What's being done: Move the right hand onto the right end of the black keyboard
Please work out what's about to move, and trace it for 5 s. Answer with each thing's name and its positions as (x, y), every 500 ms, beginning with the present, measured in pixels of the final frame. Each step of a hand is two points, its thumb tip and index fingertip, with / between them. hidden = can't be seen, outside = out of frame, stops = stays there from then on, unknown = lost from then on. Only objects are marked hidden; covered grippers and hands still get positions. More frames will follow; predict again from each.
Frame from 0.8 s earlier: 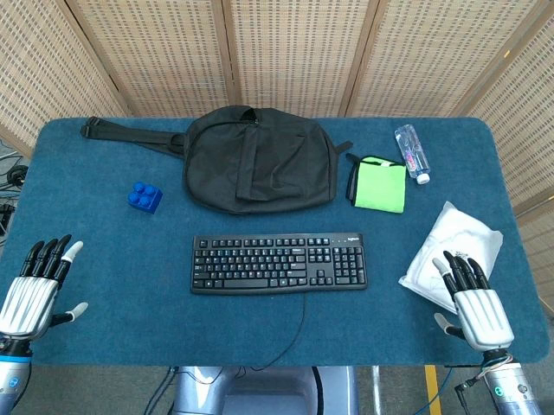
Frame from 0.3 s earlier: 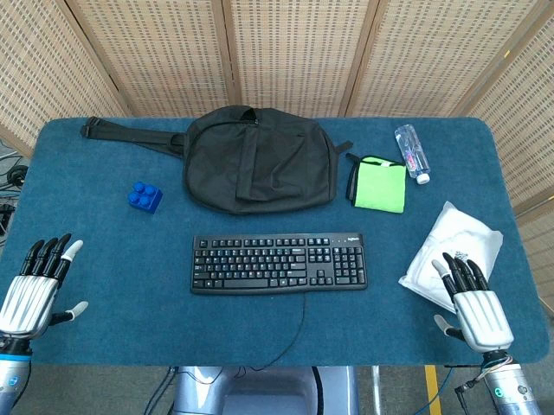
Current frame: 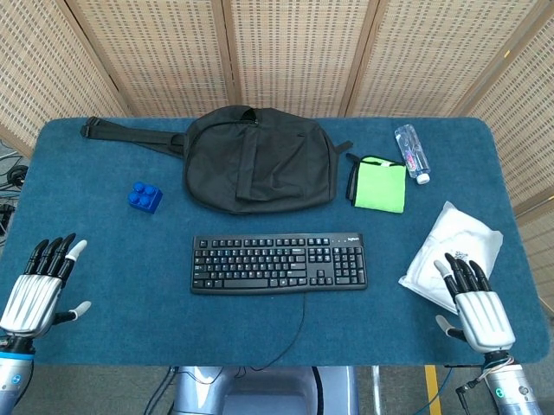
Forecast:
right robot hand: (438, 317)/(435, 262) (436, 317)/(434, 263) (430, 302)/(426, 251) (406, 284)/(393, 244) (391, 282)/(376, 247) (384, 281)/(368, 248) (381, 277)/(367, 247) (378, 275)/(364, 246) (375, 275)/(360, 247) stops

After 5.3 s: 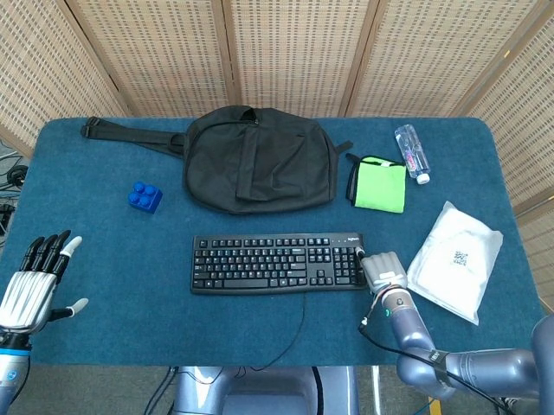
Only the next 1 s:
right robot hand: (370, 277)/(357, 250) (374, 268)/(357, 233) (398, 289)/(388, 235)

